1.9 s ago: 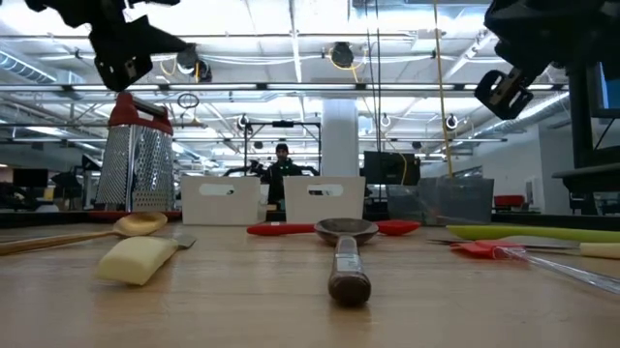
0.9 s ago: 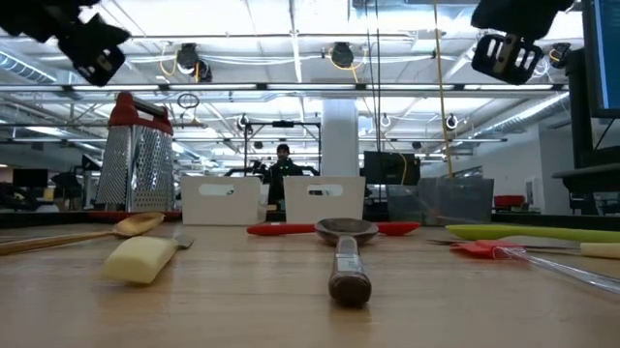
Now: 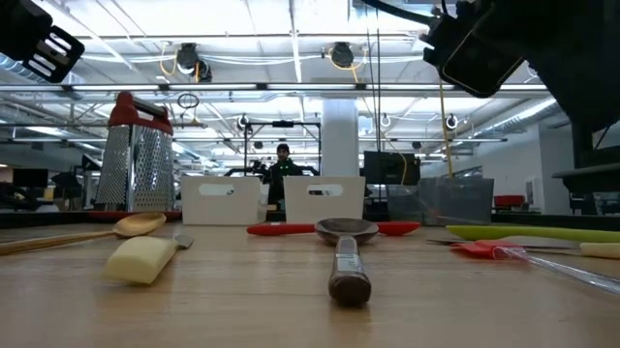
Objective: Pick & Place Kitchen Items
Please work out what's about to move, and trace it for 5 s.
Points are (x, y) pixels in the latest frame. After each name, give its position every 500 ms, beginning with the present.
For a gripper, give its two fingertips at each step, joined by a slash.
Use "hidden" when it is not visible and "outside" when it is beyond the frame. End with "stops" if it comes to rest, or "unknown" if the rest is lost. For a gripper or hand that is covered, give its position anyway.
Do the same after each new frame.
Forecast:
red silicone brush with clear handle: (536, 263) (536, 263) (536, 263) (536, 263) (536, 263) (534, 264) (524, 267) (513, 270) (502, 269) (500, 249) (505, 216)
robot's right gripper: (588, 125)/(588, 125) (542, 146)/(579, 164) (520, 156)/(599, 189) (471, 170)/(541, 198) (512, 253)/(594, 275) (513, 309)/(572, 322) (537, 310)/(539, 310) (525, 302)/(525, 302) (502, 297)/(526, 302) (505, 249)/(544, 256) (462, 194)/(491, 201)

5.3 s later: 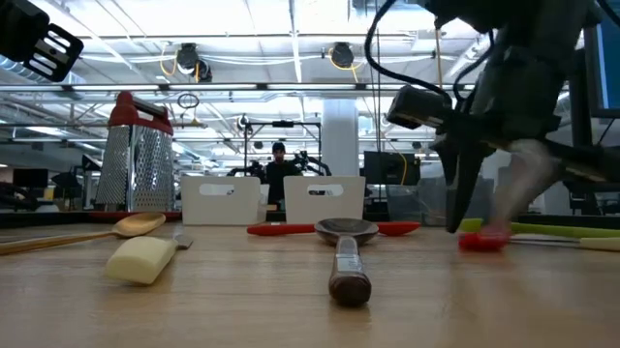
red silicone brush with clear handle: (508, 196) (498, 264) (498, 264) (498, 264) (498, 264) (498, 264) (498, 264) (498, 264) (494, 262) (475, 255) (456, 248)
robot's left gripper: outside outside (2, 7)/outside (2, 6)/outside (22, 15)/outside (31, 19)/outside stops
robot's right gripper: (453, 233)/(481, 243) (436, 175)/(460, 188) (408, 114)/(422, 133) (421, 129)/(416, 142) (457, 134)/(428, 144) (506, 158)/(442, 161) (514, 229)/(436, 220) (547, 287)/(462, 274) (512, 264)/(437, 250) (504, 260)/(457, 254) (489, 258)/(468, 255)

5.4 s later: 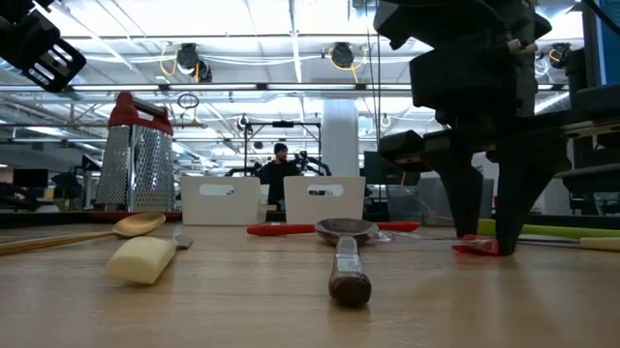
red silicone brush with clear handle: (441, 242) (456, 179) (451, 110) (424, 53) (429, 80) (435, 107) (425, 145) (419, 182) (425, 210) (430, 212) (432, 213)
robot's right gripper: (512, 262)/(489, 260) (521, 211)/(499, 211) (492, 128)/(474, 133) (451, 65)/(443, 74) (441, 93)/(441, 96) (444, 112)/(446, 112) (439, 150)/(442, 150) (426, 179)/(431, 179) (440, 186)/(444, 185) (444, 187)/(451, 186) (438, 182)/(445, 181)

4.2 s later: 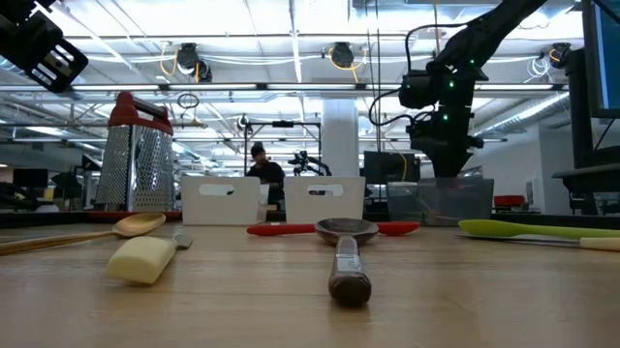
robot's right gripper: (441, 186)/(446, 185) (440, 187)/(447, 187) (434, 161)/(439, 161) (451, 116)/(451, 116) (499, 88)/(499, 89) (545, 66)/(545, 66) (566, 80)/(566, 80) (557, 96)/(556, 97) (573, 123)/(572, 132) (586, 166)/(585, 182) (566, 182)/(569, 199)

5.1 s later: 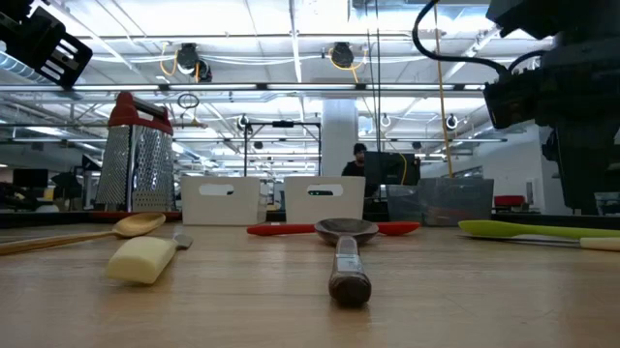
green silicone spoon: (539, 230) (539, 230) (539, 230) (539, 227) (537, 208) (527, 136) (517, 64) (593, 2) hidden (409, 14) (381, 55)
robot's left gripper: (44, 23)/outside (44, 23)/outside (44, 23)/outside (44, 23)/outside (44, 23)/outside (44, 23)/outside (44, 22)/outside (44, 22)/outside (44, 22)/outside (51, 24)/outside (66, 31)/outside
robot's right gripper: (567, 189)/(570, 204) (563, 218)/(563, 230) (557, 243)/(558, 248) (549, 247)/(551, 246) (548, 246)/(549, 246) (539, 220)/(539, 220) (476, 101)/(477, 105) outside outside outside (372, 58)/(373, 60)

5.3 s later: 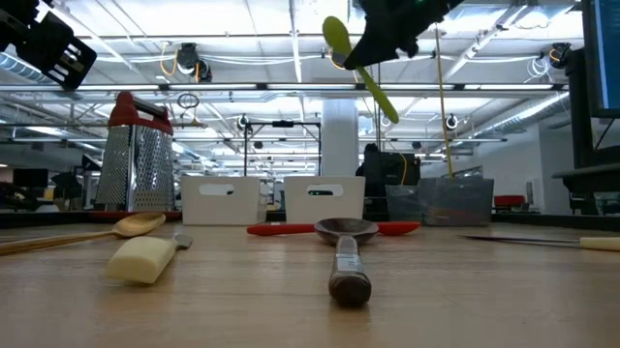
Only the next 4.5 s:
green silicone spoon: (359, 68) (339, 102) (330, 137) (321, 171) (322, 174) (321, 179) hidden hidden hidden hidden
robot's left gripper: (65, 32)/outside (69, 33)/outside (75, 36)/(27, 0) (75, 36)/(27, 2) (75, 36)/(27, 2) (75, 35)/(27, 1) (75, 35)/(27, 1) (75, 35)/(27, 1) (79, 15)/outside outside
robot's right gripper: (349, 66)/(351, 67) (330, 99)/(331, 100) (312, 134)/(314, 135) (312, 169)/(314, 170) (313, 172)/(315, 173) (312, 172)/(317, 175) (311, 169)/(317, 173) (316, 91)/(317, 94) (354, 37)/(354, 37) (412, 22)/(412, 22)

